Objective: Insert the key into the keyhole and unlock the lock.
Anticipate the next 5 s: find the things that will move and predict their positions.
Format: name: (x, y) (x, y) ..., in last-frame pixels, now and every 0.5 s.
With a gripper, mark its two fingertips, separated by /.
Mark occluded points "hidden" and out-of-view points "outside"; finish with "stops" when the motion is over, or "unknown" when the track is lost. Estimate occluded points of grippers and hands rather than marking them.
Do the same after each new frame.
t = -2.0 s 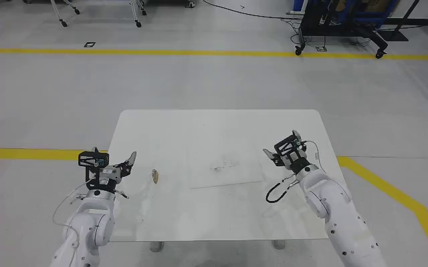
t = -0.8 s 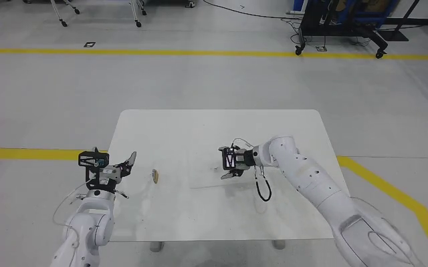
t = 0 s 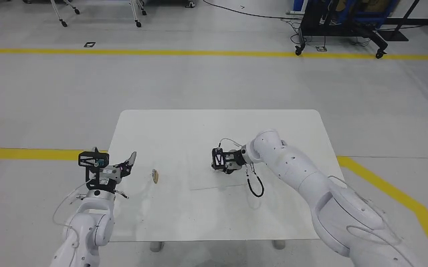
small silver key: hidden hidden hidden hidden hidden hidden (227, 152) (228, 147) (226, 138) stops
clear plastic plate: (224, 167) (225, 159) (228, 158) stops
robot's left gripper: (96, 149)/(139, 154) (96, 149)/(139, 153) (96, 149)/(139, 153) (163, 122)/(192, 149) (179, 129)/(201, 155) (180, 131)/(201, 156) (180, 127)/(202, 151) (169, 118)/(199, 135) (157, 123)/(176, 151) (174, 129)/(188, 153) (175, 129)/(189, 154)
robot's right gripper: (213, 169)/(213, 169) (213, 161)/(213, 160) (216, 160)/(216, 160) (216, 160)/(216, 160) (216, 160)/(216, 160) (216, 158)/(216, 158) (229, 151)/(229, 151) (227, 148)/(227, 148) (227, 137)/(227, 137) stops

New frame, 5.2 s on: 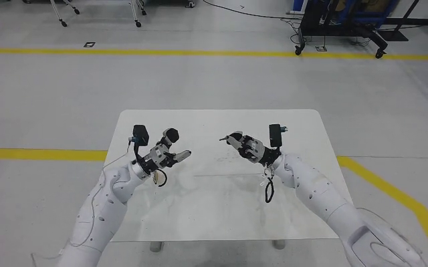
small silver key: (225, 139) (217, 140) (210, 141) (204, 143) (200, 143) (199, 141) (198, 139) (198, 140) (205, 154) (210, 164) (211, 166)
robot's left gripper: (177, 130)/(190, 155) (191, 138)/(184, 143) (195, 139)/(192, 145) (198, 141)/(196, 146) (200, 142)/(199, 146) (200, 143)/(200, 143) (196, 139)/(196, 139) (196, 139)/(196, 139) (206, 162)/(206, 162) (209, 164)/(209, 164) (210, 164)/(210, 164)
robot's right gripper: (227, 137)/(227, 137) (222, 133)/(222, 133) (215, 137)/(215, 137) (205, 141)/(205, 141) (202, 141)/(202, 141) (201, 142)/(201, 142) (204, 141)/(202, 140) (210, 144)/(206, 141) (214, 167)/(222, 155) (211, 168)/(214, 163) (211, 166)/(212, 164)

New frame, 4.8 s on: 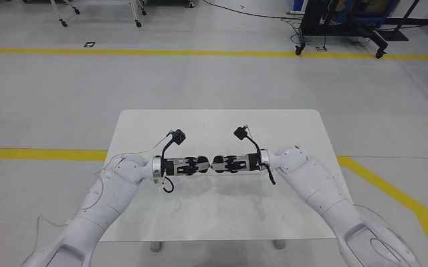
small silver key: (211, 166) (211, 166) (211, 163) (230, 147) (235, 144) stops
brass padlock: (155, 176) (155, 176) (155, 176) (155, 176) (155, 176) (155, 176) (154, 176) (156, 175) (156, 175) (160, 173) (164, 172)
robot's left gripper: (210, 165)/(210, 165) (210, 165)/(210, 165) (209, 161)/(209, 161) (197, 146)/(201, 157) (169, 137)/(175, 157) (136, 167)/(164, 183) (149, 169)/(164, 177) (156, 174)/(157, 174) (154, 171)/(160, 174) (157, 172)/(158, 172) (162, 167)/(162, 167)
robot's right gripper: (211, 168)/(213, 165) (211, 165)/(212, 165) (211, 165)/(211, 165) (238, 145)/(238, 145) stops

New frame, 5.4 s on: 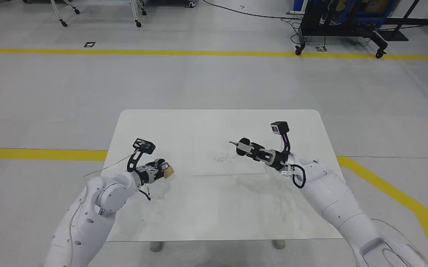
small silver key: (234, 143) (232, 130) (232, 129) (234, 124) (231, 126) (232, 127) (233, 127) (230, 131) (227, 134) (222, 130) (219, 129)
brass padlock: (167, 170) (179, 156) (183, 156) (198, 146) (200, 139) (202, 136) (204, 139) (206, 140) stops
robot's left gripper: (167, 164)/(167, 164) (181, 150)/(181, 150) (182, 151)/(182, 151) (206, 143)/(206, 143) (204, 140)/(204, 139) (204, 138)/(204, 137) (208, 137)/(208, 137) (208, 135)/(208, 134) (208, 138)/(208, 138) stops
robot's right gripper: (236, 145)/(236, 144) (235, 132)/(234, 132) (233, 130)/(232, 130) (236, 124)/(236, 124) (235, 125)/(235, 125) (235, 126)/(235, 127) (230, 133)/(230, 133) (224, 143)/(224, 144) (229, 136)/(229, 136) (224, 127)/(224, 127) (218, 131)/(218, 131)

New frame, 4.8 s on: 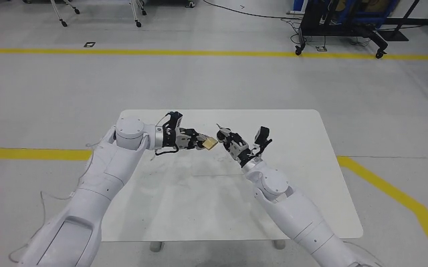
small silver key: (219, 127) (218, 131) (217, 139) (216, 146) (215, 146) (214, 145) (213, 145) (211, 144) stops
robot's right gripper: (221, 128)/(221, 129) (220, 133)/(220, 133) (219, 147)/(219, 147) (217, 147)/(217, 147) (216, 147)/(216, 147) (215, 145)/(215, 145) (214, 144)/(214, 145) (209, 145)/(209, 145) (207, 145)/(207, 145) (209, 142)/(209, 143) (210, 142)/(210, 142)

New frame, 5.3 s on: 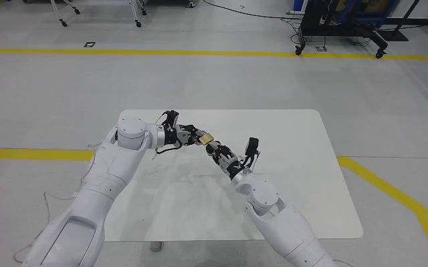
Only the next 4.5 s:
robot's left gripper: (208, 135)/(208, 135) (207, 134)/(207, 134) (207, 135)/(207, 134) (207, 134)/(207, 134) (208, 136)/(208, 135) (207, 134)/(207, 134) (205, 126)/(205, 125) stops
robot's right gripper: (210, 141)/(210, 143) (211, 138)/(210, 145) (211, 139)/(210, 145) (215, 141)/(213, 147) (213, 143)/(213, 144) (215, 136)/(213, 147) (221, 132)/(211, 156) (214, 137)/(204, 153) (217, 134)/(210, 145) (213, 135)/(209, 141)

